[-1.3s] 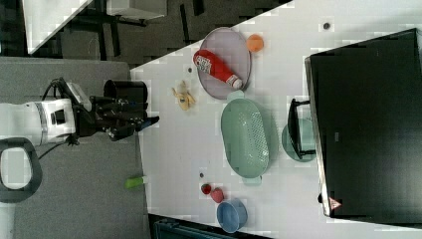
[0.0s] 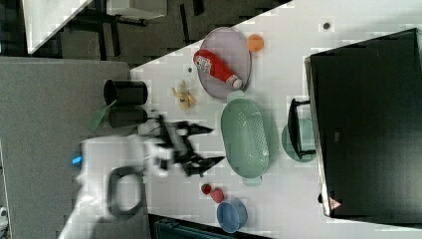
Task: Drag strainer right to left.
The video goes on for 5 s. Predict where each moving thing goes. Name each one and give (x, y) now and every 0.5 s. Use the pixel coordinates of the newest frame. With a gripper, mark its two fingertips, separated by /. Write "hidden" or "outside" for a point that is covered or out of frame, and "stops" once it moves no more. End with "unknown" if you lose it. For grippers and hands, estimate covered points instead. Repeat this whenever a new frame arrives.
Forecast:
green oval strainer: (246, 137) (246, 138) (246, 138) (244, 138) (234, 141) (223, 144) (209, 148) (193, 149) (184, 146) (177, 145) (174, 146)
black two-finger gripper: (213, 130)/(225, 157) (223, 131)/(232, 157) (233, 131)/(239, 157) (240, 132)/(244, 157) (231, 134)/(234, 158) (220, 137)/(222, 161) (205, 140)/(206, 164) (192, 139)/(193, 162) (182, 137)/(183, 158) (177, 137)/(178, 158) (178, 143)/(180, 164)

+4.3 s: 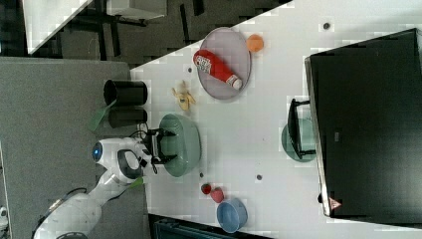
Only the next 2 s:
black two-finger gripper: (176, 135)/(177, 156) (178, 140)/(179, 162) (166, 137)/(171, 160) (134, 119)/(147, 146) (117, 110)/(134, 139)

